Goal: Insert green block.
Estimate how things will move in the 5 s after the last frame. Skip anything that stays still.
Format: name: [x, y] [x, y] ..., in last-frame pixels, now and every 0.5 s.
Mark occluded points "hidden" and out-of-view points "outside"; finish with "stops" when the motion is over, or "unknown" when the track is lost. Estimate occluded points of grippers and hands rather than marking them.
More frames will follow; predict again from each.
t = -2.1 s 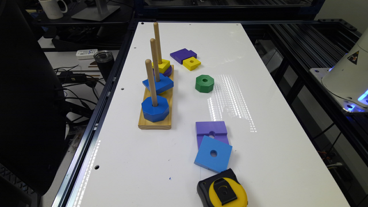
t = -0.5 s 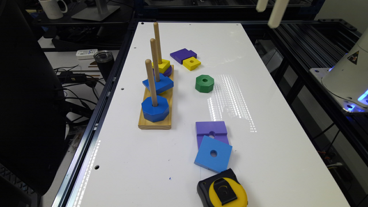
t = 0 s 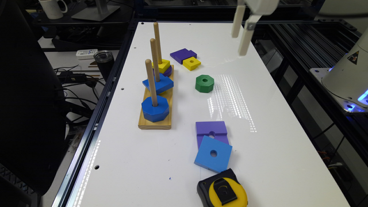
gripper: [239, 36] [216, 54] [209, 60] [209, 60] [209, 60] [207, 73] [205, 81] stops

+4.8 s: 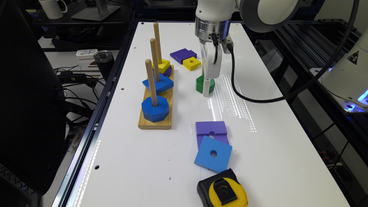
green octagonal block: [205, 85] [205, 85] [205, 84] [205, 79] [207, 67] [210, 51] [214, 33] [216, 21] [216, 16] stops
gripper: [205, 81] [205, 81] [205, 80] [204, 76] [206, 64] [210, 47] [214, 30] [216, 17] [216, 13] stops

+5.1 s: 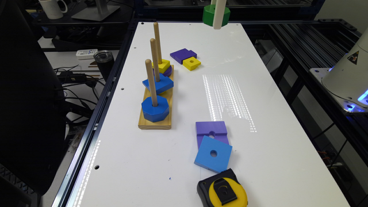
green octagonal block: [216, 16] [216, 16] [211, 20] [198, 27] [183, 36] [168, 44] [160, 48] stops
gripper: [216, 13] [216, 13] [212, 17] [199, 23] [185, 31] [171, 37] [164, 41] stops

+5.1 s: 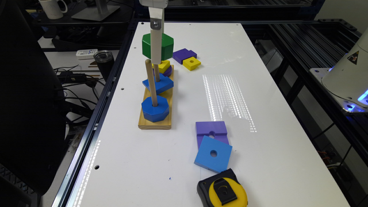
green octagonal block: [158, 47] [151, 47] [140, 49] [138, 50] [140, 52] [141, 52] [142, 53] stops
gripper: [161, 40] [156, 40] [144, 43] [144, 43] [145, 45] [146, 45] [146, 45] [146, 45] [148, 47] stops

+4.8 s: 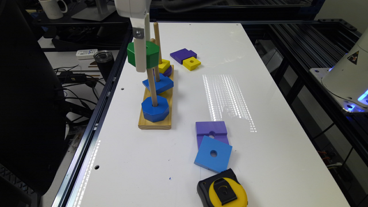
green octagonal block: [143, 55] [144, 55] [144, 55] [145, 55] [148, 55] [149, 55] [147, 55] [143, 55] [138, 70] [138, 70] [140, 65]
gripper: [148, 47] [148, 48] [148, 48] [149, 49] [154, 50] [152, 43] [148, 47] [148, 49] [141, 64] [141, 64] [142, 61]

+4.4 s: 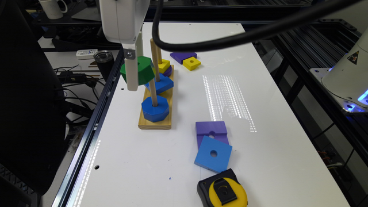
green octagonal block: [137, 71] [140, 66] [142, 61] [145, 56] [144, 51] [143, 51] [143, 51] [142, 52] [142, 54] stops
gripper: [140, 64] [142, 63] [143, 59] [148, 49] [147, 46] [147, 44] [146, 44] [144, 45] [144, 47] [144, 49] [145, 50]

